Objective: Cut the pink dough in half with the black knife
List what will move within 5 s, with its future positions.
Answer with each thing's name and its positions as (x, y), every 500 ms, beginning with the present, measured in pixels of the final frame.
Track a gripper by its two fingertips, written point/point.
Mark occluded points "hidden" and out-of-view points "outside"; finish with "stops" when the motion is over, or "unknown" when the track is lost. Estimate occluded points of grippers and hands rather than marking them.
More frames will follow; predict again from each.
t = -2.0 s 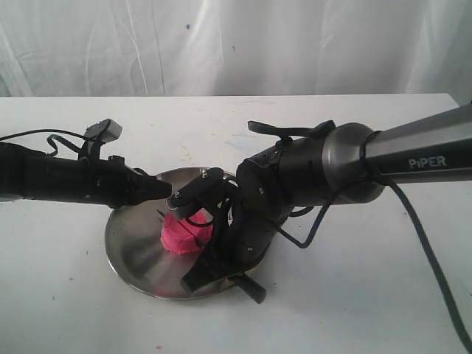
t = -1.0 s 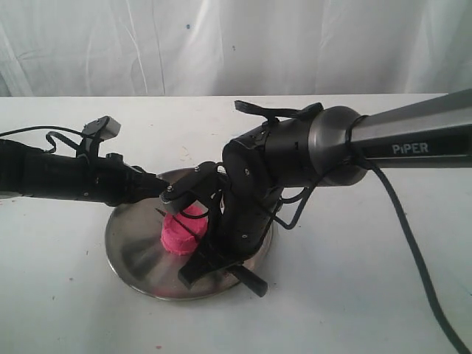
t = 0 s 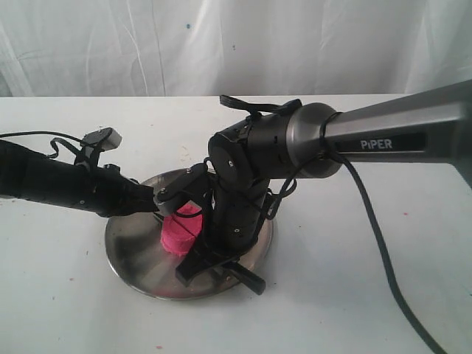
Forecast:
black knife: (211, 252) (211, 252) (213, 253) (218, 255) (217, 256) (213, 258) (215, 255) (224, 247) (218, 250) (211, 253) (207, 252)
pink dough half: (179, 237) (179, 237) (179, 238) (178, 239) (177, 240) (174, 242) (172, 243) (172, 243) (172, 242) (171, 242) (168, 244)
pink dough half: (194, 224) (194, 224) (194, 224) (194, 224) (193, 224) (192, 224) (194, 222) (200, 217) (204, 215) (207, 213) (209, 212)
robot's left gripper: (161, 207)/(162, 206) (161, 205)/(162, 205) (164, 211)/(166, 210) (165, 213)/(166, 213) (162, 198)/(164, 197) (162, 185)/(164, 185) stops
robot's right gripper: (217, 271)/(225, 263) (217, 271)/(225, 263) (217, 271)/(226, 263) (224, 279)/(233, 270) (224, 279)/(233, 270) (219, 282)/(227, 273) (224, 273)/(232, 264) (233, 262)/(241, 254) (240, 254)/(248, 246) (220, 269)/(229, 262) (208, 278)/(217, 270)

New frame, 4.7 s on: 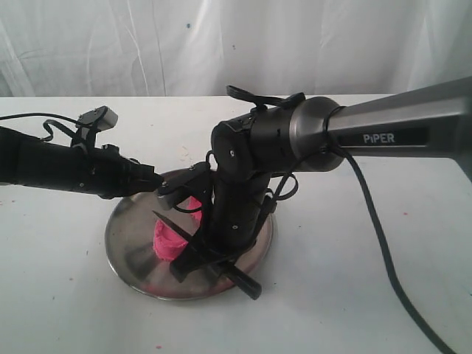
black knife: (209, 254) (206, 251) (204, 249) (206, 237) (200, 223) (195, 236) (201, 240) (200, 242) (205, 245) (207, 248) (208, 248)
pink dough half: (171, 242) (165, 246) (159, 250) stops
robot's left gripper: (163, 185)/(165, 185) (163, 185)/(165, 185) (163, 185)/(165, 185) (164, 170)/(165, 170) (160, 113)/(161, 112) (146, 103)/(148, 103) (147, 101)/(149, 101) stops
robot's right gripper: (213, 273)/(223, 266) (199, 282)/(208, 275) (209, 268)/(218, 260) (206, 256)/(216, 252) (196, 241)/(205, 240) (192, 251)/(201, 252) (195, 259)/(203, 261) (194, 259)/(201, 261) (201, 262)/(210, 263) (207, 243)/(229, 242) (237, 178)/(239, 178)

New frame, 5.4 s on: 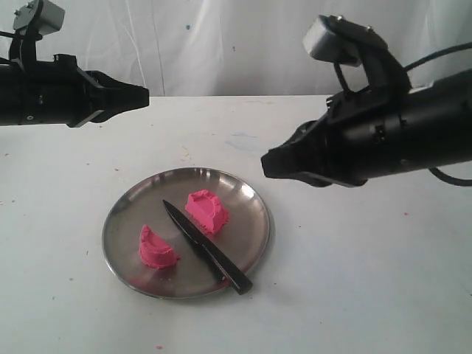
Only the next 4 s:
robot's left gripper: (147, 99)/(149, 99) (147, 99)/(149, 99) (147, 99)/(149, 99) (147, 99)/(149, 99) (147, 99)/(149, 99) (84, 79)/(87, 80) outside outside outside
robot's right gripper: (265, 165)/(266, 165) (294, 160)/(294, 160) (415, 150)/(415, 150) outside outside stops

